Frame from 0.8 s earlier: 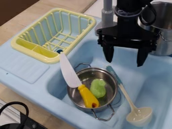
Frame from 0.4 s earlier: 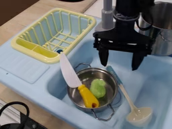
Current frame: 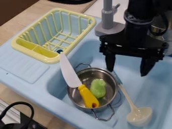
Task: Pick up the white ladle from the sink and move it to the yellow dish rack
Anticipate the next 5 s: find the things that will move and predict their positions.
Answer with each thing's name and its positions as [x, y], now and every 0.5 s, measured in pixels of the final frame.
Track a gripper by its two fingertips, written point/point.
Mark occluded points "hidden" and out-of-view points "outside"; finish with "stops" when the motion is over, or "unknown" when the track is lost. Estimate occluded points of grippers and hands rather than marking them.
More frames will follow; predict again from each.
white ladle with teal handle: [131, 102] [131, 102] [131, 102] [130, 102] [130, 101] [131, 100] [136, 92] [139, 87] [139, 86] [139, 94] [134, 87]
black robot gripper: [110, 72]/[143, 76] [121, 101]/[155, 96] [134, 114]/[167, 99] [132, 118]/[162, 103] [129, 117]/[158, 103] [132, 116]/[159, 103] [138, 110]/[164, 97] [144, 105]/[167, 93] [149, 101]/[163, 93] [149, 108]/[162, 102] [146, 104]/[158, 98]

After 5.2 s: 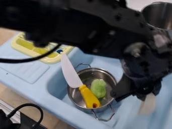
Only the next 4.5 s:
white ladle with teal handle: [131, 83] [118, 74] [88, 57] [64, 44] [62, 37] [65, 31] [66, 27] [66, 26] [65, 24] [64, 23]
black robot gripper: [144, 101]/[156, 95] [132, 92]/[143, 86] [102, 73]/[112, 67] [78, 60]/[86, 54] [75, 52]/[84, 46] [77, 45]/[86, 39] [78, 40]/[89, 32] [77, 38]/[90, 28] [76, 36]/[92, 23] [75, 34]/[93, 19]

